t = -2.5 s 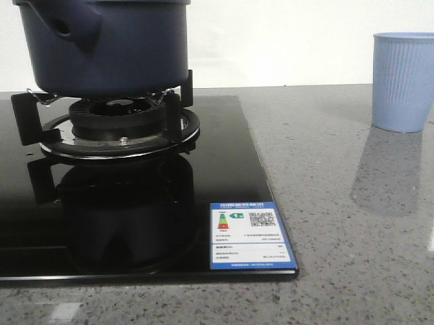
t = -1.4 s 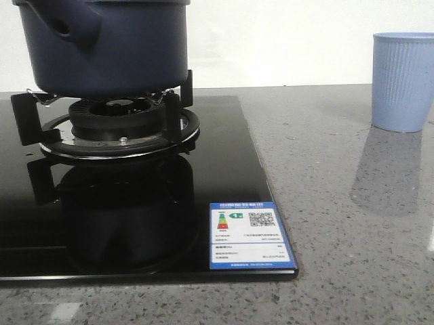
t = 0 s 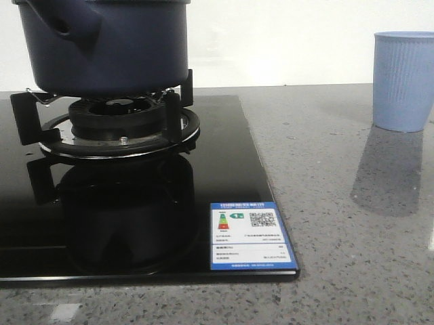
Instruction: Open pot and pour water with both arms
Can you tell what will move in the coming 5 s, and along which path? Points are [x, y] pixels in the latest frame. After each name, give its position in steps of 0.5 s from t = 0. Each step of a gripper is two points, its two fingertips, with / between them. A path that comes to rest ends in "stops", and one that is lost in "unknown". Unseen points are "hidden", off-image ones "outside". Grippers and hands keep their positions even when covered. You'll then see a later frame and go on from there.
right gripper: outside outside outside outside outside outside outside outside [398, 85]/[433, 78] [384, 74]/[430, 69] [373, 79]/[422, 72]

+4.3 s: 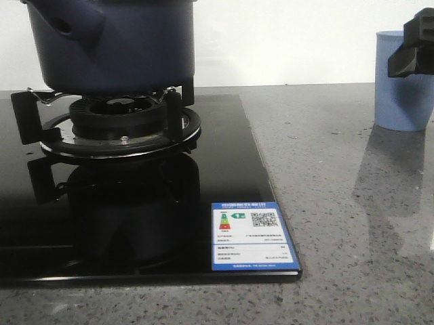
light blue ribbed cup: [405, 81] [405, 81] [400, 69] [385, 47] [313, 7] [252, 5] hidden hidden hidden hidden hidden
right gripper: [389, 68]/[433, 65] [376, 83]/[426, 76] [369, 73]/[416, 67] [363, 66]/[409, 60] outside outside outside outside outside outside outside

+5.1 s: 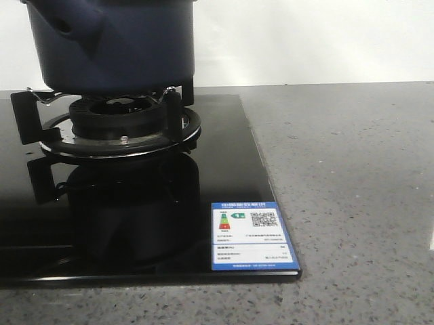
light blue ribbed cup: hidden hidden hidden [427, 38] [411, 66] [406, 77] [405, 78] stops
right gripper: outside outside outside [422, 24]/[433, 24] [391, 66]/[423, 63] [382, 82]/[420, 77] [381, 78]/[423, 75] [381, 74]/[426, 72] [391, 77]/[432, 74] outside outside

